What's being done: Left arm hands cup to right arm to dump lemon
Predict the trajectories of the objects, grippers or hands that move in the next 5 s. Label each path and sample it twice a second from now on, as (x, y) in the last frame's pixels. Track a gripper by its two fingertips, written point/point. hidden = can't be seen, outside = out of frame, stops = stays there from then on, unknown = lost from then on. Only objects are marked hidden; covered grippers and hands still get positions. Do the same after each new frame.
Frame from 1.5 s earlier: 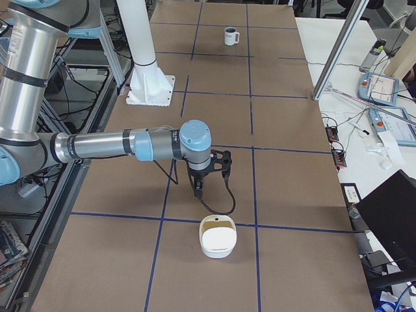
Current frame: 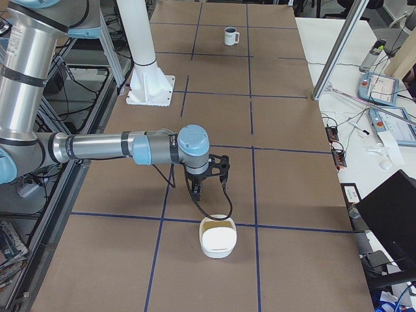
white mug: (231, 36) (231, 36) (231, 36) (231, 36) (231, 36) (231, 36) (234, 39) (239, 42) (244, 45) (248, 50) (252, 55)
robot's left gripper: outside/(230, 1) outside (233, 5)/(231, 9) (232, 19)/(231, 25) (231, 26)/(230, 32) (228, 32)/(228, 36) (229, 35)/(229, 35) (236, 35)/(236, 35) (241, 40)/(241, 40) (242, 48)/(243, 48) (247, 51)/(247, 52)
robot's right gripper: (200, 175)/(198, 197) (200, 173)/(198, 195) (202, 166)/(201, 188) (207, 158)/(206, 180) (207, 157)/(207, 178) (206, 155)/(207, 176) (208, 145)/(211, 166) (221, 121)/(223, 140) (233, 89)/(233, 107) (227, 74)/(229, 90) (214, 62)/(216, 77)

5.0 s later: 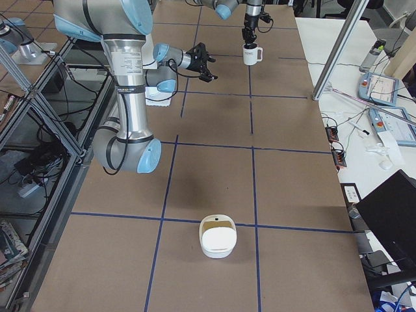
white mug: (252, 55) (251, 56) (251, 57) (250, 58) (249, 60) (247, 60) (245, 60) (243, 61) (241, 61) (238, 62) (237, 62)
robot's left gripper: (247, 51)/(247, 51) (247, 52)/(247, 52) (244, 54)/(244, 54) (244, 54)/(245, 54) (245, 56)/(245, 56) (241, 56)/(241, 57) (239, 56)/(240, 56) (237, 57)/(237, 57) (233, 57)/(234, 58) (230, 56)/(230, 57) (227, 45)/(233, 48)
robot's right gripper: (215, 62)/(217, 77) (212, 62)/(215, 76) (218, 59)/(223, 70) (230, 59)/(235, 69) (232, 58)/(238, 68) (233, 58)/(239, 67) (234, 59)/(240, 68) stops

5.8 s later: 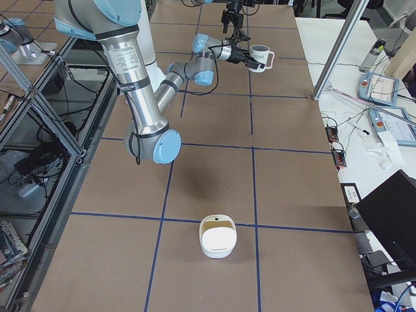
white mug: (260, 58) (269, 68) (277, 78) (274, 96) (269, 116) (260, 139) (252, 162) (241, 178) (230, 190) (227, 193) (225, 196)
robot's left gripper: (226, 36)/(235, 39) (225, 37)/(234, 41) (226, 37)/(235, 41) (227, 37)/(236, 41) (227, 37)/(236, 41) (228, 37)/(237, 41) (232, 36)/(240, 41) (237, 32)/(243, 37) (239, 30)/(245, 35) stops
robot's right gripper: (258, 59)/(264, 67) (270, 66)/(277, 74) (274, 79)/(280, 90) (269, 96)/(273, 111) (263, 116)/(264, 134) (252, 138)/(250, 157) (246, 155)/(243, 176) (240, 170)/(235, 191) (231, 175)/(225, 196) (224, 188)/(218, 207) (227, 187)/(220, 204)

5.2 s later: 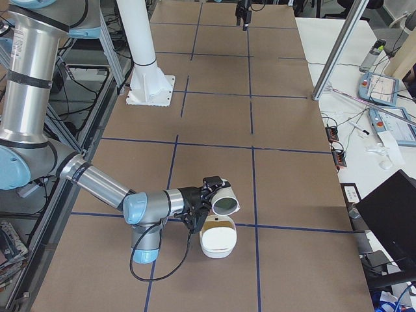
white mug: (224, 198) (226, 191) (225, 191) (223, 193) (223, 193) (224, 192) (226, 192) (226, 189) (225, 182) (237, 174) (255, 166)
robot's right gripper: (230, 184)/(223, 201) (234, 180)/(225, 192) (235, 182)/(224, 189) (235, 187)/(222, 189) (234, 191)/(221, 187) (234, 190)/(221, 182) (239, 190)/(226, 181) (238, 186)/(225, 178) (235, 174)/(223, 176) (242, 165)/(232, 177) (252, 156)/(245, 174)

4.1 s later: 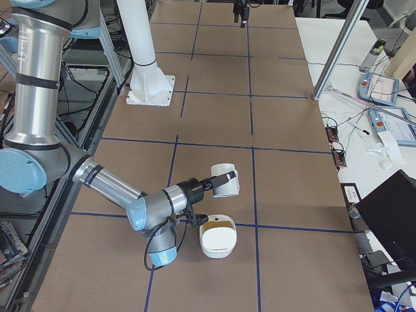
white mug: (224, 180) (242, 172) (260, 164) (272, 145) (275, 116) (262, 95) (254, 82) (248, 71) (241, 60) stops
robot's left gripper: (236, 25)/(242, 30) (236, 25)/(242, 30) (236, 26)/(243, 30) (238, 26)/(244, 31) (240, 28)/(247, 32) (244, 30)/(250, 35) (248, 34)/(255, 40) (248, 36)/(254, 41) (245, 39)/(250, 45) (241, 42)/(246, 48) (239, 45)/(243, 50)
robot's right gripper: (236, 172)/(225, 178) (245, 162)/(235, 175) (256, 154)/(250, 173) (271, 142)/(271, 161) (271, 112)/(275, 129) (260, 91)/(263, 104) (252, 74)/(254, 84) (244, 65)/(246, 74) (242, 61)/(244, 69) stops

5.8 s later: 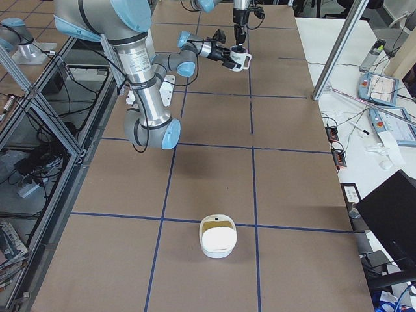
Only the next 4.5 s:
white mug: (239, 58) (239, 57) (239, 56) (240, 50) (239, 40) (238, 33) (237, 32) (234, 31) stops
robot's left gripper: (238, 49)/(240, 52) (238, 50)/(238, 51) (238, 47)/(238, 48) (241, 32)/(241, 33) (241, 24)/(242, 24) (237, 27)/(237, 27) (236, 26)/(236, 26) (235, 26)/(235, 26) (231, 26)/(231, 26) (231, 27)/(231, 27)
robot's right gripper: (239, 59)/(241, 67) (237, 59)/(240, 67) (234, 61)/(238, 69) (236, 62)/(240, 70) (239, 62)/(244, 70) (248, 68)/(254, 77) (259, 78)/(265, 89) (263, 101)/(271, 113) (259, 119)/(267, 134) (258, 121)/(265, 137)

